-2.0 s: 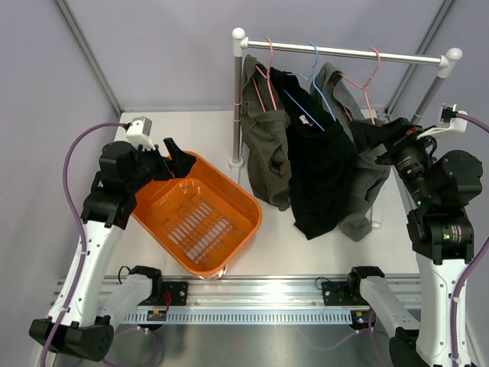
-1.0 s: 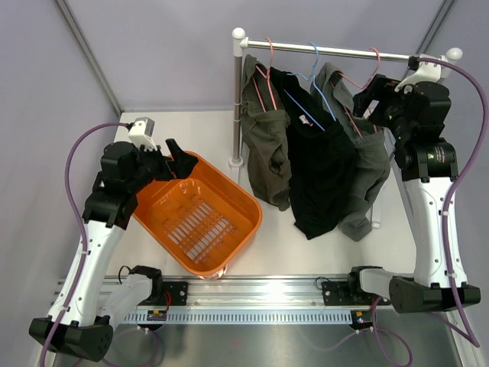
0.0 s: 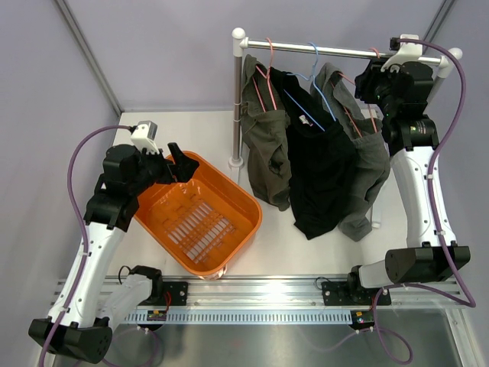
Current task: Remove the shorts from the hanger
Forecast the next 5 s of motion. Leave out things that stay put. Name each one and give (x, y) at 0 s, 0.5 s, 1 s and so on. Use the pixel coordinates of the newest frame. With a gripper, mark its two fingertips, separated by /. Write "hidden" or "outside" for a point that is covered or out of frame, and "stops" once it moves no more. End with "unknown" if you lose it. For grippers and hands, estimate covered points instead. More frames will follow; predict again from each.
grey shorts: (355, 153) (355, 153) (355, 153) (355, 153) (352, 151) (352, 147) (362, 153) (368, 187) (359, 191) (325, 191) (296, 183)
pink hanger: (359, 103) (359, 103) (359, 103) (359, 103) (358, 103) (360, 101) (374, 110) (399, 148) (392, 179) (339, 150) (285, 150)
black shorts: (317, 159) (317, 159) (317, 159) (317, 159) (317, 159) (314, 157) (313, 157) (310, 158) (305, 157) (303, 152) (300, 149)
robot's left gripper: (174, 162)/(198, 162) (174, 162)/(198, 162) (174, 162)/(198, 162) (174, 162)/(198, 162) (174, 163)/(198, 163) (174, 163)/(198, 164) (175, 163)/(198, 164) (187, 164)/(209, 167) (196, 156)/(217, 163) (199, 134)/(222, 143) (206, 133)/(229, 141)
robot's right gripper: (357, 79)/(369, 80) (354, 80)/(366, 80) (355, 80)/(363, 80) (354, 82)/(363, 83) (357, 84)/(359, 84) (362, 82)/(362, 82) (379, 82)/(379, 82) (414, 121)/(414, 121) (400, 146)/(400, 146) (329, 124)/(329, 124) (276, 132)/(276, 132)

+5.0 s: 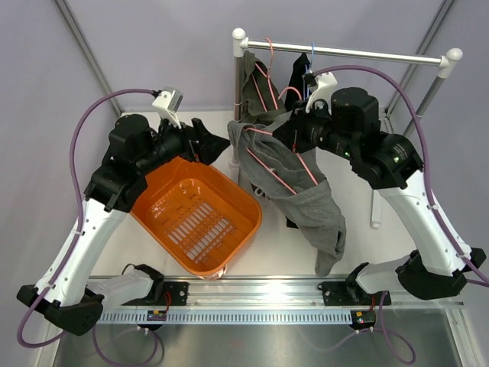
grey shorts: (293, 182) (290, 183) (289, 184) (292, 188) (286, 190) (272, 191) (221, 160) (174, 136) (154, 126) (134, 138) (179, 171)
pink hanger: (281, 150) (277, 147) (274, 147) (274, 148) (274, 138) (272, 116) (291, 112) (298, 112) (314, 110) (334, 112) (358, 139)
robot's left gripper: (206, 133)/(229, 141) (219, 138)/(242, 146) (226, 139)/(235, 141) (221, 128)/(221, 128) (228, 136)/(228, 136) (237, 152)/(237, 153) (168, 91)/(168, 91) (123, 49)/(123, 49) (104, 49)/(104, 49) (72, 51)/(72, 51) (176, 106)/(176, 106)
robot's right gripper: (276, 132)/(276, 132) (270, 128)/(270, 128) (267, 130)/(267, 130) (274, 141)/(274, 141) (288, 135)/(288, 135) (272, 91)/(272, 91) (296, 83)/(296, 83) (300, 89)/(300, 89) (316, 88)/(316, 88) (340, 86)/(340, 86) (366, 114)/(366, 114)

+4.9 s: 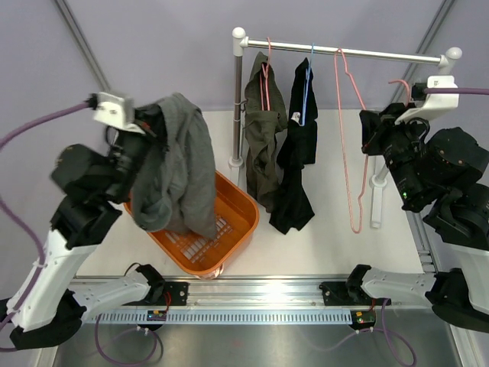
grey shorts: (176, 167) (203, 194) (206, 203) (209, 206) (205, 218) stops
pink hanger: (358, 134) (355, 172) (351, 162) (354, 132) (366, 111) (370, 106) (375, 111) (385, 112) stops
robot's left gripper: (170, 99)/(170, 99) (184, 168)/(184, 168) (183, 199)/(186, 199) (170, 205)/(197, 202) (164, 181)/(194, 181) (170, 175)/(200, 176) stops
robot's right gripper: (365, 111)/(365, 111) (356, 146)/(356, 146) (352, 134)/(352, 134) (355, 105)/(355, 105) (368, 82)/(368, 82) (373, 80)/(373, 80) (379, 87)/(379, 87) (382, 89)/(396, 91) (363, 91)/(379, 93) (306, 85)/(320, 85) (306, 71)/(314, 71)

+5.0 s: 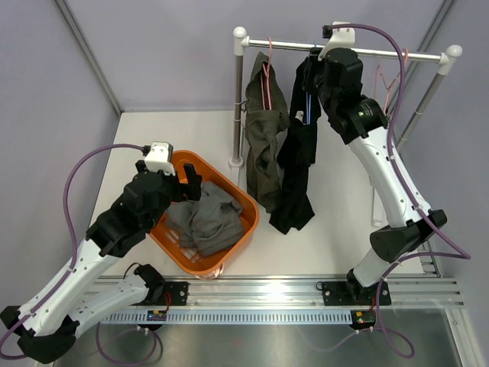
black shorts: (296, 152) (297, 151) (297, 151) (314, 149) (326, 167) (326, 196) (330, 204) (333, 205) (334, 208) (333, 216) (316, 216)
blue hanger: (309, 96) (309, 98) (309, 98) (332, 103) (341, 122) (336, 146) (341, 155) (347, 156) (349, 155) (351, 150) (347, 136)
robot's left gripper: (170, 174)/(200, 176) (170, 175)/(200, 177) (169, 175)/(199, 177) (186, 139)/(217, 143) (241, 116)/(269, 123) (294, 126)/(322, 140) (309, 126)/(314, 128) (308, 110)/(308, 110) (308, 107)/(308, 107) (307, 123)/(307, 124) (318, 159)/(319, 160)
robot's right gripper: (306, 71)/(314, 71) (307, 72)/(311, 72) (311, 72)/(311, 72) (334, 69)/(334, 69) (339, 94)/(339, 94) (333, 120)/(333, 120) (339, 126)/(339, 126) (346, 134)/(346, 134) (350, 137)/(350, 137) (357, 133)/(357, 133) (347, 103)/(347, 103)

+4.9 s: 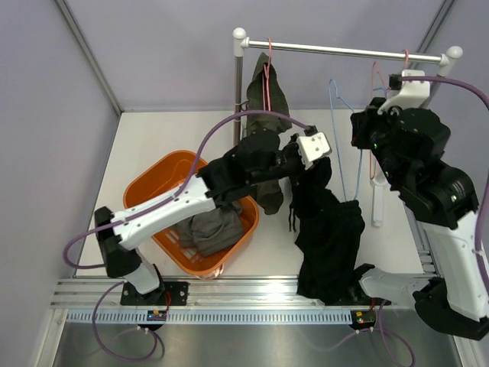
black shorts: (327, 225) (285, 190) (278, 193) (283, 199) (257, 161) (185, 151) (201, 190) (213, 213) stops
blue hanger: (350, 142) (337, 116) (346, 109) (355, 115) (352, 124) (352, 131) (344, 145) (345, 145) (348, 125) (348, 107) (346, 106)
robot's left gripper: (322, 158)/(322, 158) (273, 115)/(273, 115) (254, 102)/(254, 102) (295, 135)/(295, 135) (231, 54)/(231, 54) (117, 15)/(117, 15) (218, 143)/(219, 143) (181, 197)/(182, 197) (184, 194)/(199, 200) (176, 195)/(196, 203) (176, 196)/(197, 204)
robot's right gripper: (353, 115)/(353, 115) (345, 87)/(345, 87) (362, 74)/(362, 74) (362, 75)/(362, 75) (356, 86)/(356, 86) (357, 96)/(357, 96) (345, 109)/(345, 109) (347, 114)/(347, 114) (343, 90)/(343, 90) (344, 72)/(344, 72) (342, 75)/(342, 75)

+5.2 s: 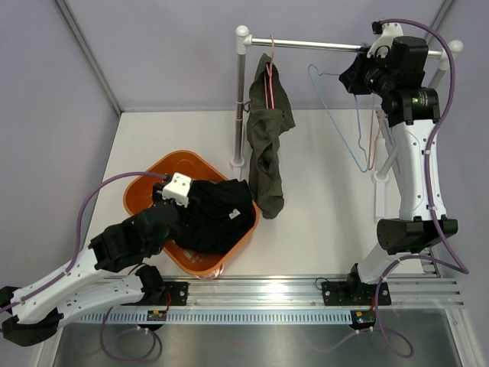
olive green shorts: (268, 135) (267, 135) (267, 135) (267, 135) (267, 135) (267, 135) (267, 135) (269, 138) (273, 142) (285, 132) (297, 163)
pink hanger: (270, 83) (269, 85) (269, 85) (269, 85) (269, 85) (269, 85) (269, 85) (271, 86) (276, 84) (289, 79) (305, 107)
robot's left gripper: (176, 196)/(197, 204) (175, 196)/(197, 204) (175, 196)/(197, 204) (175, 196)/(198, 204) (175, 196)/(198, 204) (174, 196)/(198, 204) (174, 196)/(198, 204) (173, 195)/(198, 204) (146, 182)/(180, 186) (145, 159)/(182, 162) (223, 109)/(259, 119)
robot's right gripper: (342, 78)/(342, 78) (349, 78)/(363, 79) (315, 75)/(332, 73) (269, 83)/(285, 81) (266, 72)/(281, 70) (264, 70)/(274, 68) (264, 74)/(271, 72) (269, 70)/(269, 70) (273, 69)/(273, 69) (287, 58)/(287, 58) (302, 87)/(302, 87)

